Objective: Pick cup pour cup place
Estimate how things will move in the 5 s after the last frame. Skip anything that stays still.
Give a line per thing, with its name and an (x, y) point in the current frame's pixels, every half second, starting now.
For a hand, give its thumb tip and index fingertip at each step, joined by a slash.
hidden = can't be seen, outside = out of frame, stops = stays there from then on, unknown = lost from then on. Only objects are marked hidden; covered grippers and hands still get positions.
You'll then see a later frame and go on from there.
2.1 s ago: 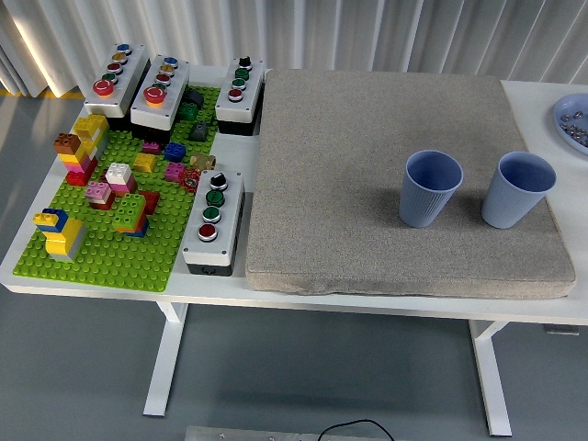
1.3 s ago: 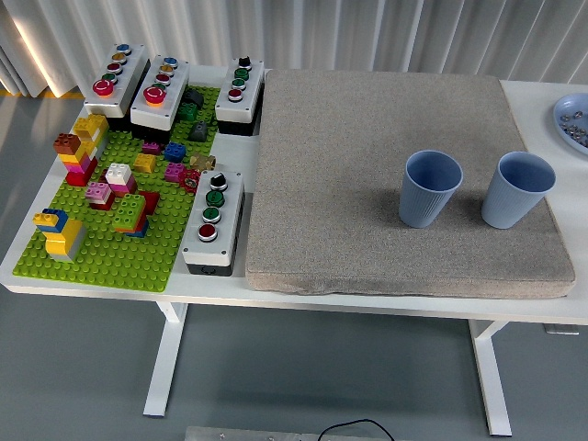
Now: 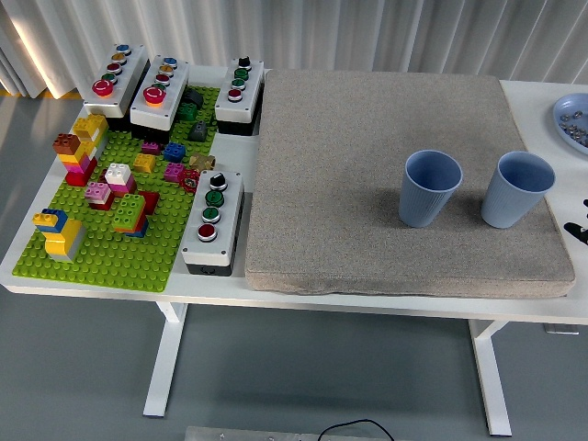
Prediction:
right robot hand: (566, 226)/(586, 183) (543, 231)/(578, 185) (529, 229)/(563, 184) (518, 220)/(551, 176) (513, 212)/(543, 170) (505, 209)/(532, 169) (501, 203)/(524, 167) (498, 198)/(520, 165) (496, 201)/(517, 169) (493, 203)/(514, 172) (491, 202)/(512, 172)

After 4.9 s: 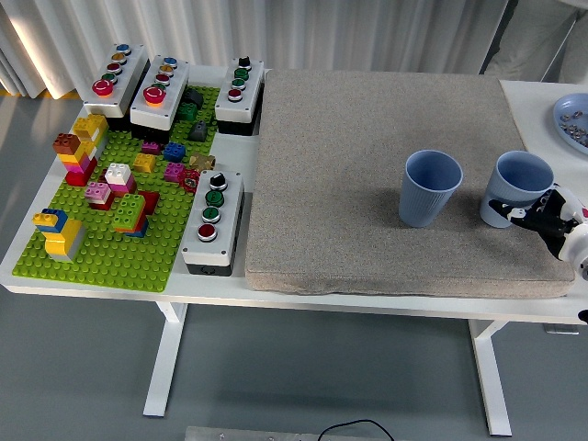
smooth light blue cup: (515, 188) (514, 187) (516, 187) (513, 174) (502, 159) (495, 142) (486, 133) (481, 130) (482, 127) (481, 132) (487, 132)
right robot hand: (491, 203)/(512, 173) (491, 197)/(512, 167) (493, 197)/(514, 167) (487, 188)/(508, 153) (476, 179)/(495, 136) (471, 168)/(486, 121) (469, 162)/(478, 110) (467, 161)/(473, 102) (469, 158)/(474, 96) (469, 163)/(472, 100) (478, 162)/(478, 99)

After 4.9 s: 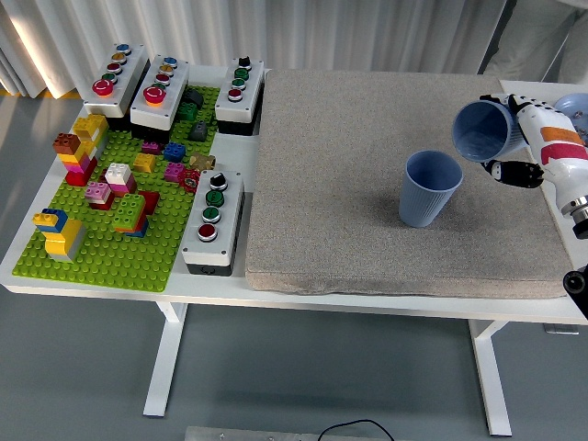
smooth light blue cup: (489, 131) (482, 133) (480, 132) (476, 133) (471, 134) (469, 131) (468, 131) (470, 133) stops
right robot hand: (480, 162)/(480, 98) (473, 164)/(472, 100) (473, 163)/(470, 99) (470, 164)/(466, 100) (467, 165)/(461, 101) (469, 163)/(458, 96) (469, 163)/(457, 97) (472, 164)/(459, 99) (474, 164)/(460, 100) (475, 163)/(460, 98) (478, 161)/(461, 95)

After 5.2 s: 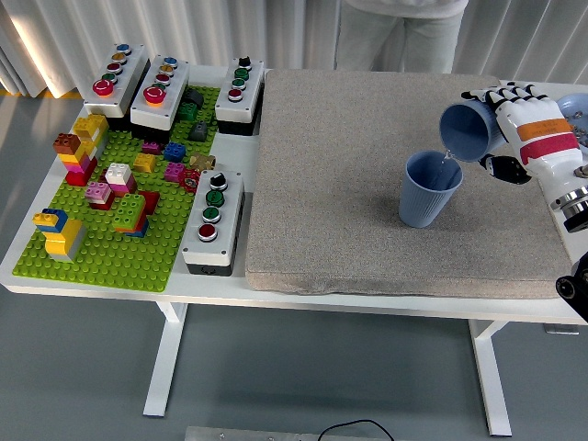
smooth light blue cup: (473, 130) (475, 129) (474, 133) (481, 128) (511, 122) (535, 129) (524, 143) (522, 154) (518, 174) (515, 183) (512, 189)
right robot hand: (479, 160)/(462, 95) (481, 158)/(466, 93) (481, 163)/(464, 97) (479, 157)/(471, 94) (492, 147)/(506, 95) (513, 140)/(539, 108) (509, 143)/(534, 124) (502, 159)/(526, 134) (494, 182)/(517, 154) (491, 192)/(512, 163) (488, 198)/(508, 168)

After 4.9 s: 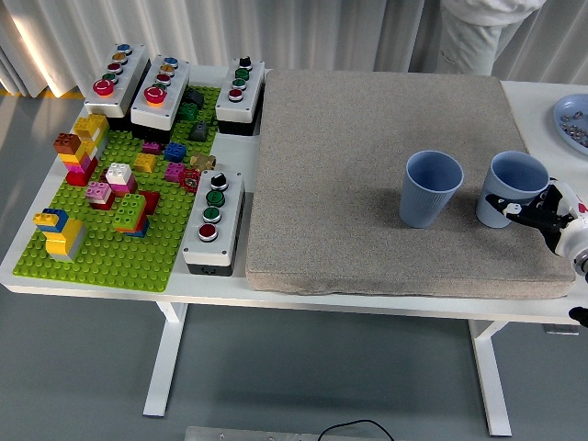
right robot hand: (488, 198)/(508, 168) (488, 199)/(508, 169) (487, 200)/(508, 169) (483, 207)/(507, 175) (481, 211)/(507, 179) (488, 213)/(514, 177) (502, 220)/(531, 179) (517, 230)/(546, 184) (527, 236)/(556, 189) (561, 171)/(582, 144) outside

